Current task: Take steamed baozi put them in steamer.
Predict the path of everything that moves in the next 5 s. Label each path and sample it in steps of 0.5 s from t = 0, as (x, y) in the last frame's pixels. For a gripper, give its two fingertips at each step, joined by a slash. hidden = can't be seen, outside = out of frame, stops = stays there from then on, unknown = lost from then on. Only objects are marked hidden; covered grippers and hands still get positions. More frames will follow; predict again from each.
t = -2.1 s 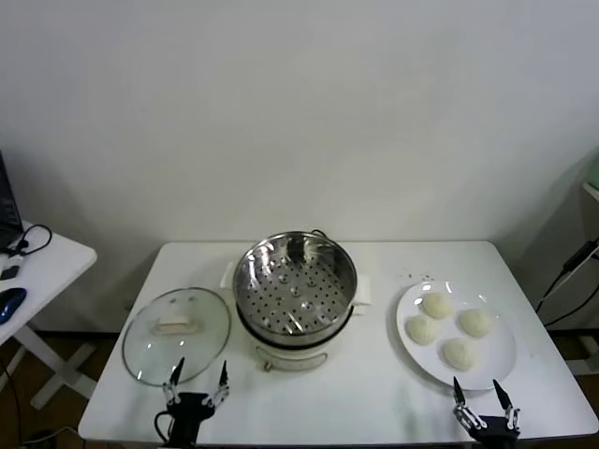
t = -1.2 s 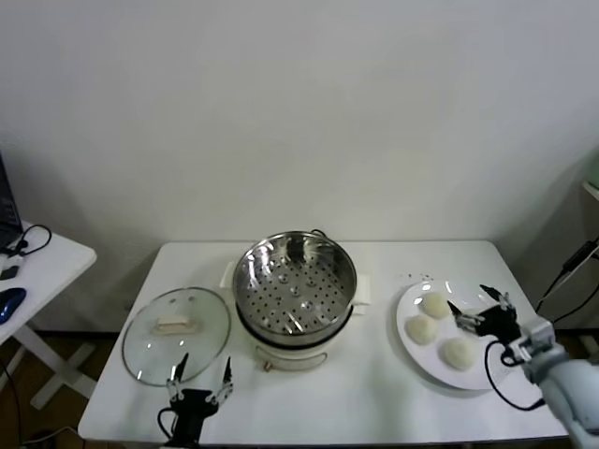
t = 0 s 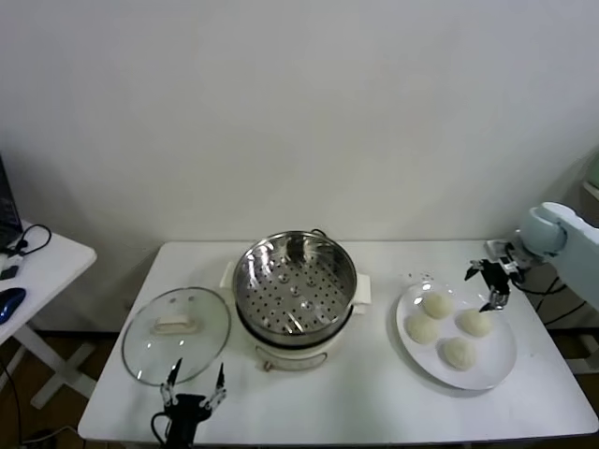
white baozi: (436, 305) (436, 305) (434, 304) (431, 303) (424, 259) (357, 217) (328, 239) (299, 261) (296, 265) stops
robot's right gripper: (462, 282)/(475, 314) (438, 288)/(450, 317) (431, 289)/(441, 316) (431, 291)/(438, 311) (412, 237)/(424, 257) (336, 212)/(357, 228) (295, 240)/(319, 248) (287, 259)/(310, 263) (283, 260)/(305, 266) (279, 246)/(313, 254) (342, 253)/(379, 271)

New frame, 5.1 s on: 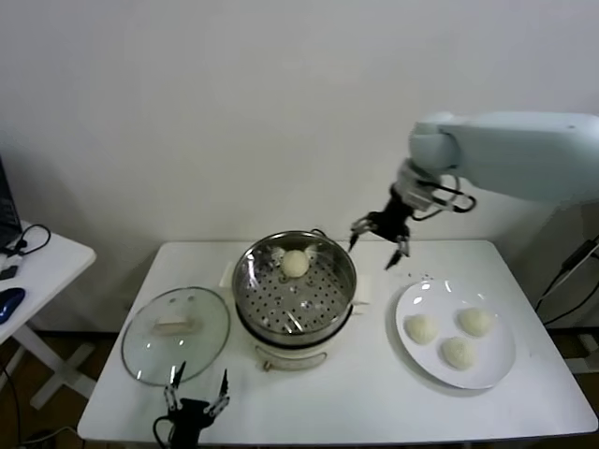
white baozi: (421, 329) (421, 329) (421, 329) (421, 329) (417, 327) (416, 297) (378, 285) (330, 280) (282, 275) (268, 281) (265, 286)
robot's left gripper: (183, 365)/(223, 371) (183, 367)/(223, 373) (179, 371)/(218, 377) (173, 375)/(212, 380) (172, 374)/(211, 380) (174, 374)/(214, 381) (178, 376)/(217, 382) (176, 373)/(215, 380) (173, 372)/(213, 378) stops
robot's right gripper: (360, 256)/(396, 279) (426, 283)/(446, 318) (428, 303)/(441, 337) (421, 312)/(431, 344) (417, 318)/(424, 341) (415, 287)/(423, 310) (370, 228)/(378, 253) (299, 242)/(306, 267) (272, 263)/(279, 287) (263, 273)/(271, 298) (274, 260)/(286, 292)

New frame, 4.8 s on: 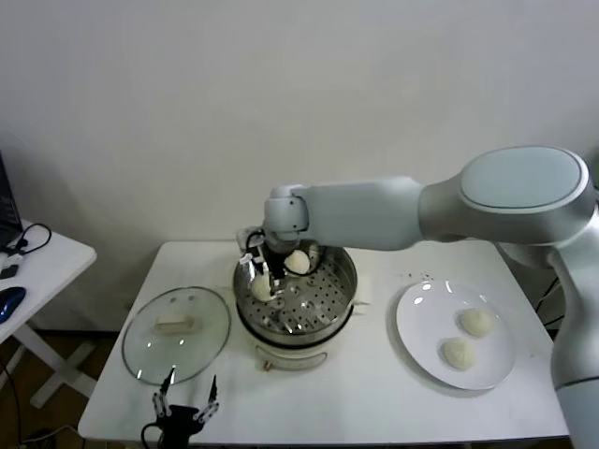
white baozi: (459, 353) (459, 353) (459, 353) (459, 353) (461, 352) (460, 353) (410, 316) (357, 278) (316, 294) (298, 315) (291, 319)
robot's right gripper: (262, 266)/(272, 298) (341, 245)/(357, 278) (451, 295)/(470, 332) (464, 326)/(480, 362) (456, 336)/(469, 371) (456, 342)/(465, 367) (439, 293)/(452, 316) (361, 242)/(383, 261) (300, 295)/(326, 304) (284, 314)/(309, 318) (276, 317)/(302, 320)

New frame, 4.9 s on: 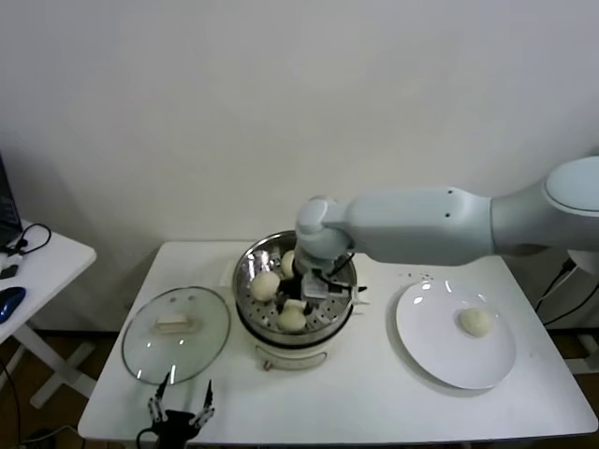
white baozi: (475, 322) (475, 322) (475, 322) (475, 322) (475, 322) (474, 322) (474, 320) (466, 302) (432, 263) (374, 249) (332, 265)
robot's left gripper: (167, 376)/(207, 382) (166, 377)/(206, 383) (168, 376)/(208, 383) (167, 375)/(208, 382) (163, 382)/(203, 388) (160, 385)/(201, 392) (161, 385)/(202, 392) (162, 383)/(202, 390) (164, 379)/(204, 386) stops
robot's right gripper: (278, 316)/(303, 320) (272, 311)/(310, 317) (351, 259)/(385, 282) (446, 268)/(466, 301) (472, 290)/(488, 322) (469, 306)/(484, 338) (469, 310)/(482, 335) (469, 299)/(479, 319) (432, 245)/(443, 267) (367, 235)/(377, 259) (327, 254)/(336, 276)

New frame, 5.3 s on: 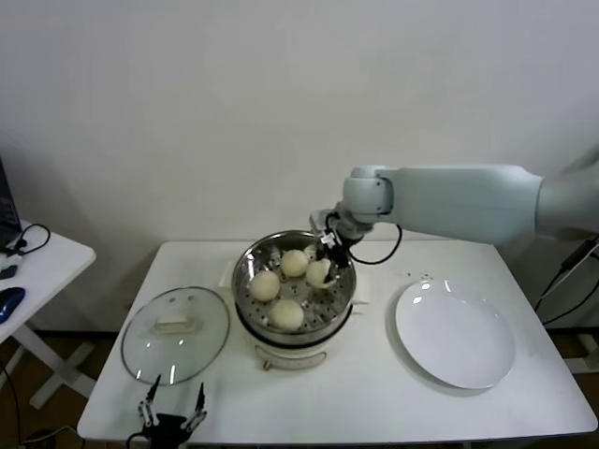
white baozi: (321, 274) (320, 285) stops
robot's left gripper: (158, 378)/(199, 384) (158, 379)/(199, 385) (157, 377)/(198, 383) (159, 369)/(200, 375) (155, 364)/(197, 368) (152, 362)/(194, 364) (137, 351)/(182, 352) (120, 337)/(161, 344) (135, 331)/(159, 347) (148, 321)/(165, 338) (156, 312)/(170, 330)
robot's right gripper: (318, 264)/(326, 286) (316, 276)/(325, 300) (317, 264)/(328, 297) (327, 230)/(326, 267) (357, 201)/(337, 235) (416, 229)/(382, 250) (448, 324)/(411, 332) (461, 347)/(422, 350) (466, 353)/(428, 352) (471, 356)/(432, 352) (475, 358)/(436, 354)

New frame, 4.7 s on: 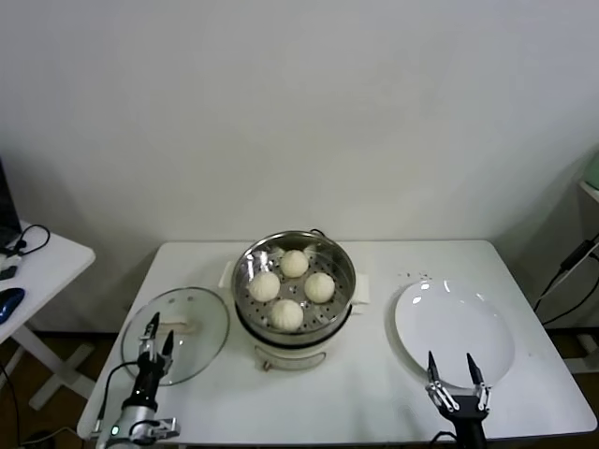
glass lid with cream handle: (176, 336) (176, 336) (176, 336) (176, 336) (176, 336) (176, 336) (174, 338) (161, 328) (151, 308) (155, 290) (189, 280)
robot's left gripper: (153, 316)/(168, 334) (158, 311)/(171, 330) (160, 305)/(172, 325) (161, 304)/(172, 324) (163, 304)/(173, 323) (170, 312)/(174, 320) (171, 316)/(172, 317) (159, 308)/(160, 310) (145, 288)/(147, 290) (139, 263)/(140, 266) (172, 252)/(173, 254)
robot's right gripper: (473, 356)/(435, 353) (477, 358)/(438, 354) (479, 359)/(440, 355) (479, 359)/(440, 354) (478, 360)/(439, 355) (480, 360)/(440, 355) (480, 360)/(441, 355) (479, 361)/(439, 356) (477, 362)/(437, 358) (474, 362)/(435, 359) (468, 367)/(429, 364)

